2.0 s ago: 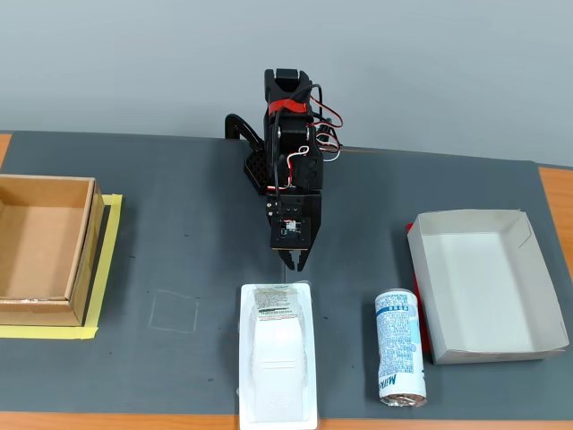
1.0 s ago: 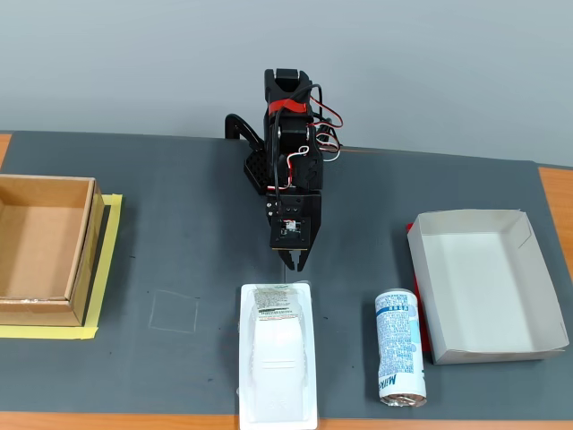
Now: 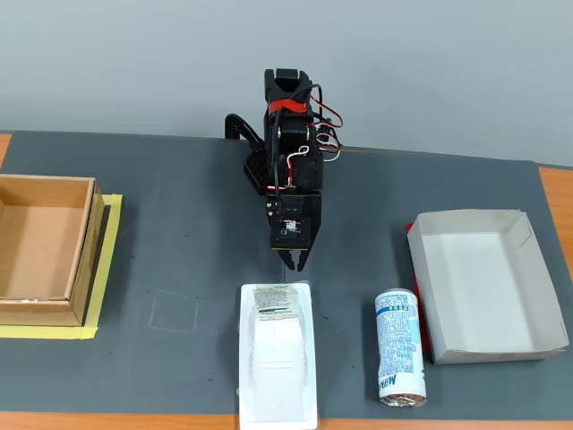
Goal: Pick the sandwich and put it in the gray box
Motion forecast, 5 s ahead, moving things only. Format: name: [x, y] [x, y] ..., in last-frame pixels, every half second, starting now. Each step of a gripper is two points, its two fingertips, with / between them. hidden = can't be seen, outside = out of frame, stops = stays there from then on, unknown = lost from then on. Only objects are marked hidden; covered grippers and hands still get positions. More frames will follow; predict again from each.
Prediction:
gripper: [295, 272]/[294, 272] [295, 272]/[294, 272] [295, 272]/[294, 272] [303, 265]/[303, 265] [309, 266]/[308, 266] [299, 281]/[299, 281] [286, 301]/[285, 301] [289, 311]/[279, 311] [308, 311]/[266, 316] [311, 315]/[270, 321] [309, 316]/[262, 324]

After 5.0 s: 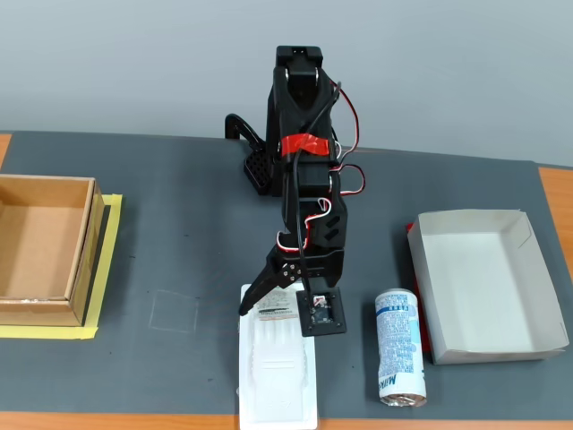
white packaged sandwich: [278, 357] [278, 357] [278, 357] [279, 358] [280, 357] [286, 345] [291, 333] [337, 320] [412, 306] [486, 292] [515, 292]
gripper: [309, 316]/[262, 324] [307, 318]/[258, 328] [307, 335]/[258, 346] [300, 341]/[250, 351] [297, 344]/[287, 345] [297, 334]/[288, 335] [301, 302]/[293, 303] [332, 289]/[323, 291] [435, 250]/[429, 255] [493, 255]/[489, 261] [529, 261]/[527, 267]

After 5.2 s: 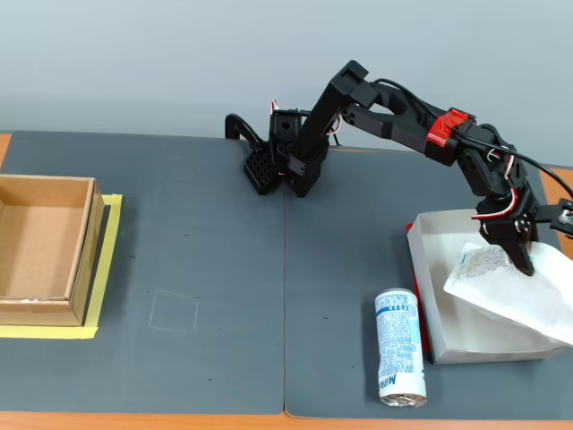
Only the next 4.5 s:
white packaged sandwich: [521, 293] [515, 296] [510, 299] [504, 302] stops
gripper: [533, 264]/[531, 270] [532, 266]/[530, 277] [524, 266]/[518, 295] [519, 277]/[518, 281] [467, 300]/[467, 300] [360, 294]/[360, 294] [312, 273]/[312, 273] [290, 271]/[290, 271] stops

